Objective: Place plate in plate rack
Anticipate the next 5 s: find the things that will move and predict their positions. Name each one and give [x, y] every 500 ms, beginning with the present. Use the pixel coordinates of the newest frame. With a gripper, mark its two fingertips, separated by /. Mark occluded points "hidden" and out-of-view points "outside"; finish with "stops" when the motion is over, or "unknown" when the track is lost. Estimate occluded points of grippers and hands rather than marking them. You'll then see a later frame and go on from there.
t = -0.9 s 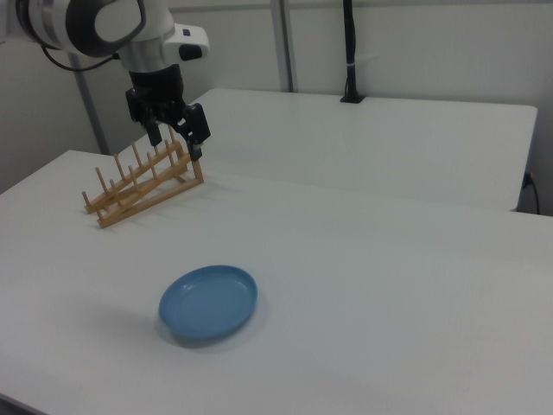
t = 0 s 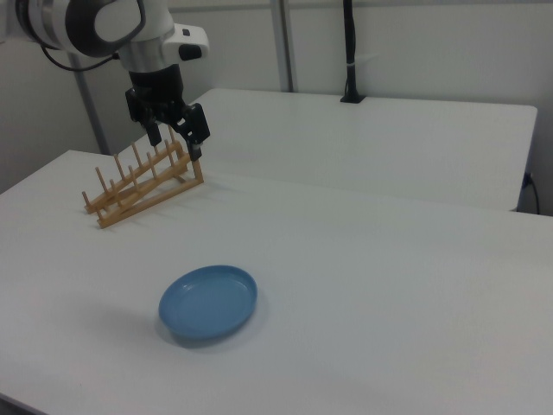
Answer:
blue plate: [208, 302] [208, 302] [208, 302] [208, 302] [208, 302] [208, 302] [212, 285] [217, 258] [223, 232] [218, 160] [199, 117]
gripper: [196, 158]/[159, 144] [194, 160]/[158, 147] [216, 182]/[171, 180] [251, 225]/[208, 223] [273, 269]/[233, 265] [276, 288]/[240, 282] [263, 293]/[255, 291] [255, 277]/[251, 277] [260, 231]/[258, 230] [249, 159]/[247, 158] [220, 96]/[218, 96]

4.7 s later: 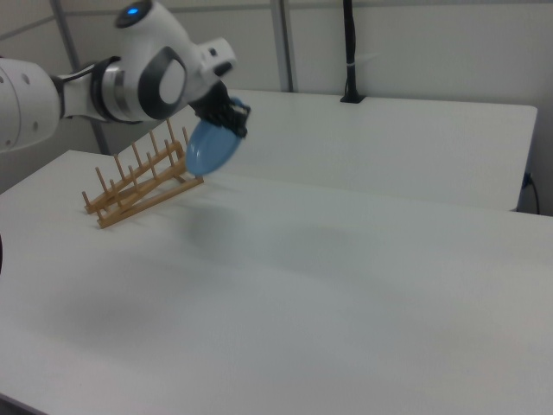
blue plate: [216, 137] [191, 108] [167, 79] [166, 91] [168, 101] [171, 105] [173, 111] [175, 118] [176, 124] stops
gripper: [244, 134]/[242, 134] [214, 87]/[212, 88] [180, 60]/[179, 61] [183, 81]/[182, 82] [177, 82]/[176, 83] [178, 87]/[177, 88] [177, 85]/[170, 94] [177, 82]/[166, 95] [163, 78]/[148, 93] [145, 48]/[122, 52] [151, 58]/[130, 46]

